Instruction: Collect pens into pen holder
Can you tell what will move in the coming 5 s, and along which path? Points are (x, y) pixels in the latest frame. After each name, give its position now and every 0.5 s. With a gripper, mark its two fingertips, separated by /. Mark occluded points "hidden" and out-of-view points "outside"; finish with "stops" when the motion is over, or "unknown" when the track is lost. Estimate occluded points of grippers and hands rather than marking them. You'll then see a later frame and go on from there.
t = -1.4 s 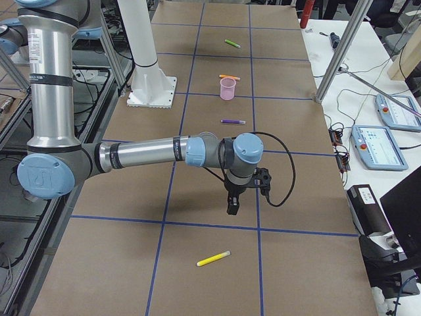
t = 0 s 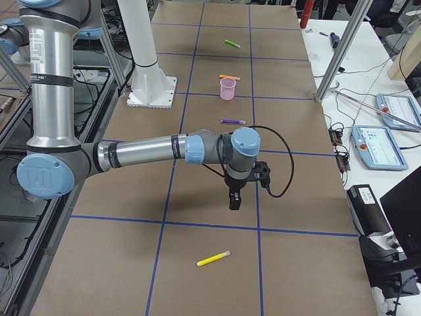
yellow pen: (214, 259) (214, 259) (214, 259) (214, 259) (214, 259) (214, 259) (216, 255) (219, 250) (223, 242) (243, 205) (252, 143)
robot's right gripper: (230, 186)/(232, 207) (228, 207)/(231, 228) (221, 233)/(227, 254) (217, 242)/(224, 263) (213, 246)/(219, 266) (212, 247)/(217, 265) (213, 249)/(217, 263) (214, 255)/(215, 259) (226, 239)/(227, 242) (245, 202)/(246, 205) (254, 140)/(255, 143)

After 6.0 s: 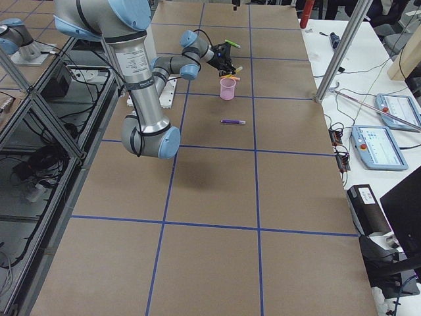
yellow pen: (232, 73) (231, 78) (230, 82) hidden hidden hidden hidden (228, 86) stops
robot's left gripper: (238, 8)/(235, 12) (240, 12)/(236, 16) (239, 16)/(235, 21) (237, 23)/(233, 29) (234, 33)/(228, 38) (236, 37)/(229, 41) (235, 43)/(228, 46) (236, 43)/(231, 46) stops
robot's right gripper: (235, 72)/(235, 75) (235, 70)/(235, 72) (234, 74)/(234, 76) (231, 73)/(230, 81) (234, 80)/(232, 94) (237, 114)/(236, 129) (234, 136)/(234, 153) stops

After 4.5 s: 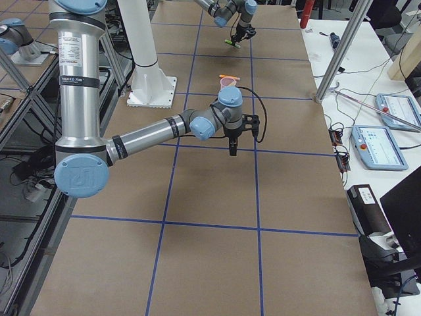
green pen: (232, 43) (233, 43) (233, 43) (236, 40) (239, 40) (239, 54) (236, 67) (234, 74) hidden hidden hidden
robot's left gripper: (238, 43)/(233, 46) (236, 44)/(233, 46) (235, 45)/(234, 46) (239, 41)/(237, 42) (242, 40)/(241, 41) (241, 55)/(239, 57) (239, 69)/(238, 70) (237, 75)/(236, 76) (235, 77)/(232, 79) (240, 66)/(232, 74) (241, 52)/(236, 60)
robot's right gripper: (235, 138)/(234, 155) (235, 138)/(234, 155) (235, 138)/(234, 155) (237, 138)/(236, 154) (240, 136)/(239, 153) (242, 133)/(241, 150) (245, 131)/(243, 148) (245, 130)/(243, 147) (245, 125)/(242, 142) (240, 109)/(237, 124) (236, 106)/(233, 119)

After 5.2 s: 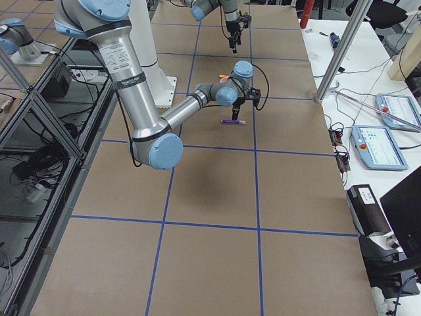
purple pen: (233, 122) (233, 122) (233, 122) (233, 122) (233, 122) (233, 122) (233, 122) (233, 122) (233, 122) (234, 116) (236, 106)
robot's left gripper: (239, 46)/(235, 54) (236, 37)/(233, 45) (234, 34)/(231, 42) stops
robot's right gripper: (236, 108)/(234, 120) (237, 113)/(236, 123) (233, 113)/(233, 122) (232, 117)/(232, 124) (233, 117)/(233, 123) stops

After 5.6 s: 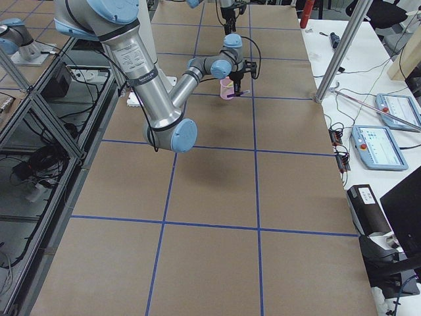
purple pen: (238, 93) (235, 88) (233, 83) (230, 77) (228, 87) hidden hidden hidden hidden hidden hidden
robot's left gripper: (234, 33)/(230, 41) (234, 34)/(230, 42) (234, 34)/(230, 43) (234, 36)/(230, 44) (234, 38)/(231, 46) (236, 49)/(232, 57) (233, 61)/(228, 68) (235, 69)/(230, 75) (235, 72)/(231, 78) (234, 75)/(230, 81) (232, 77)/(231, 81)
robot's right gripper: (238, 94)/(238, 97) (233, 76)/(233, 79) (229, 73)/(228, 75) (231, 76)/(231, 78) (232, 75)/(231, 82) (231, 73)/(231, 86) (234, 97)/(235, 110) (237, 116)/(239, 131) (237, 121)/(238, 136) stops

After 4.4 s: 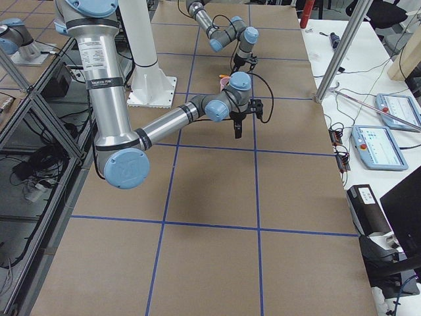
orange pen: (230, 77) (230, 77) (230, 76) (234, 72) (238, 66) (236, 68) (231, 75) (230, 79) (229, 83) stops
robot's left gripper: (234, 75)/(230, 81) (233, 77)/(231, 81) (232, 78)/(231, 80) (235, 74)/(235, 75) (243, 62)/(242, 63) (238, 69)/(237, 70) (235, 74)/(233, 76) (234, 76)/(232, 77) (240, 64)/(230, 72) (244, 40)/(238, 47) (240, 15)/(238, 21)
robot's right gripper: (236, 123)/(237, 138) (236, 123)/(237, 138) (237, 122)/(238, 137) (240, 119)/(241, 135) (241, 119)/(242, 135) (242, 118)/(243, 134) (242, 118)/(243, 134) (242, 119)/(243, 134) (243, 120)/(244, 136) (248, 140)/(250, 157) (250, 178)/(252, 199)

